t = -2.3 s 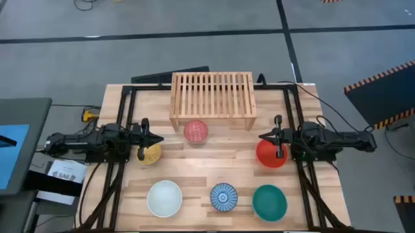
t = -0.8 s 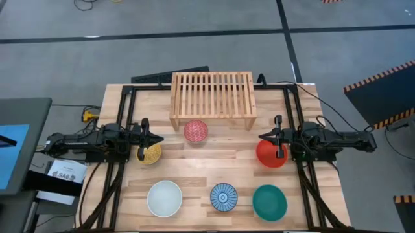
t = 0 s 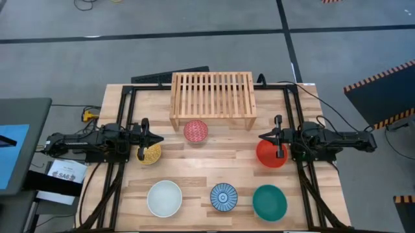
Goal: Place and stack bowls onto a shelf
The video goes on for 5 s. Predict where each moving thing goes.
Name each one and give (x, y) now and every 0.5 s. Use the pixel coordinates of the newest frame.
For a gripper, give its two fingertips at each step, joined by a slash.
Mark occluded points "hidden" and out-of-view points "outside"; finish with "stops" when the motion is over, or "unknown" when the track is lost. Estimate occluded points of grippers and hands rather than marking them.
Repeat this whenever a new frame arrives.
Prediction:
blue striped bowl: (224, 197) (224, 197) (224, 197) (224, 197) (224, 197) (223, 198) (221, 201) (223, 202) (224, 198) (227, 173) (236, 103)
robot's right gripper: (258, 137)/(258, 136) (278, 126)/(277, 125) (261, 151)/(259, 150) (233, 189)/(234, 182) (238, 197)/(244, 191) (229, 191)/(236, 186) (230, 197)/(236, 192) (230, 193)/(231, 192) (230, 192)/(231, 192) (228, 165)/(228, 165) (246, 86)/(246, 86)

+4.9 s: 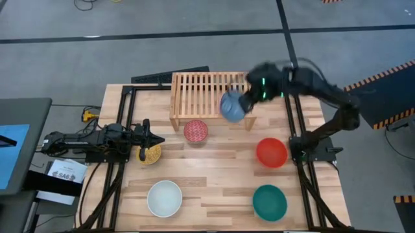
blue striped bowl: (233, 106) (246, 88) (242, 88) stops
robot's left gripper: (165, 141)/(165, 141) (165, 141)/(165, 141) (165, 141)/(165, 141) (165, 141)/(165, 141) (165, 139)/(165, 139) (165, 136)/(165, 136) (163, 130)/(163, 130) (164, 129)/(164, 129) (164, 128)/(164, 128) (156, 145)/(157, 151) (154, 154)/(157, 160)
robot's right gripper: (241, 95)/(242, 94) (253, 86)/(253, 85) (250, 85)/(250, 85) (249, 87)/(252, 85) (252, 83)/(257, 81) (262, 78)/(268, 74) (251, 107)/(253, 103) (236, 130)/(235, 123) stops

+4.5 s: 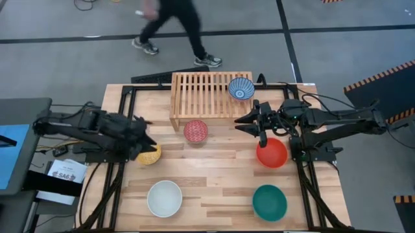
yellow patterned bowl: (148, 153) (148, 153) (149, 152) (151, 150) (153, 148) (160, 145) (182, 140) (197, 143) (205, 150) (207, 153) (210, 145)
robot's left gripper: (156, 145)/(157, 151) (154, 154)/(157, 160) (154, 156)/(158, 162) (154, 156)/(158, 162) (155, 161)/(155, 162) (162, 158)/(162, 158) (179, 150)/(179, 151) (193, 158)/(193, 158) (199, 165)/(199, 165) (200, 165)/(200, 165) (201, 162)/(201, 162)
robot's right gripper: (235, 127)/(235, 121) (235, 129)/(235, 123) (236, 130)/(235, 125) (236, 130)/(235, 125) (235, 130)/(235, 124) (226, 136)/(225, 132) (216, 141)/(217, 138) (216, 135)/(219, 133) (213, 142)/(216, 141) (215, 144)/(218, 142) (216, 144)/(219, 141)

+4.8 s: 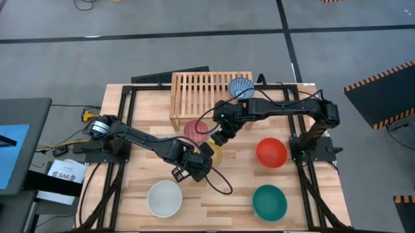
yellow patterned bowl: (209, 155) (212, 130) (214, 105) (227, 86) (239, 78) (240, 80) (241, 82) (240, 83) stops
robot's left gripper: (200, 164)/(200, 164) (199, 161)/(199, 161) (208, 124)/(208, 124) (229, 96)/(229, 96) (236, 97)/(236, 97) (236, 97)/(236, 98) (236, 95)/(235, 98) (236, 94)/(235, 97) (235, 94)/(234, 98) (234, 92)/(233, 96) (228, 86)/(228, 90)
robot's right gripper: (215, 144)/(218, 142) (221, 138)/(223, 135) (246, 124)/(247, 120) (251, 113)/(253, 109) (250, 113)/(252, 109) (250, 112)/(251, 109) (250, 112)/(251, 109) (250, 112)/(251, 108) (249, 111)/(251, 108) (249, 111)/(251, 107) (253, 110)/(256, 106)

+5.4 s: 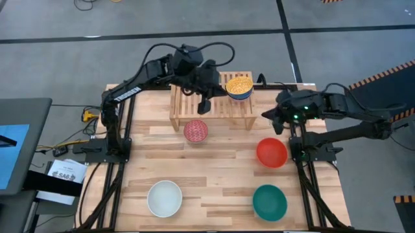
robot's left gripper: (227, 95)/(227, 95) (233, 99)/(233, 99) (197, 99)/(197, 99) (164, 100)/(164, 100) (165, 101)/(165, 101) (165, 100)/(165, 100) (165, 100)/(165, 100) stops
robot's right gripper: (262, 116)/(262, 115) (271, 112)/(271, 111) (264, 97)/(264, 97) (244, 85)/(244, 85) (244, 87)/(244, 87) (244, 89)/(244, 89) (246, 88)/(246, 88) (246, 97)/(246, 96) (245, 99)/(245, 98) (246, 130)/(246, 128) (264, 166)/(268, 160)

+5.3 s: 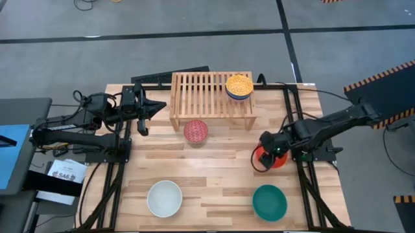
plain red bowl: (272, 153) (262, 152) (252, 150) (240, 142) (226, 123) (212, 103) (202, 92) stops
robot's right gripper: (262, 164)/(268, 159) (260, 168)/(265, 162) (261, 165)/(261, 165) (227, 155)/(227, 154) (202, 115)/(202, 114) (205, 107)/(205, 106) (206, 108)/(206, 106) (204, 108)/(203, 102) (207, 106)/(206, 95) (231, 120)/(230, 109) (239, 123)/(242, 114)

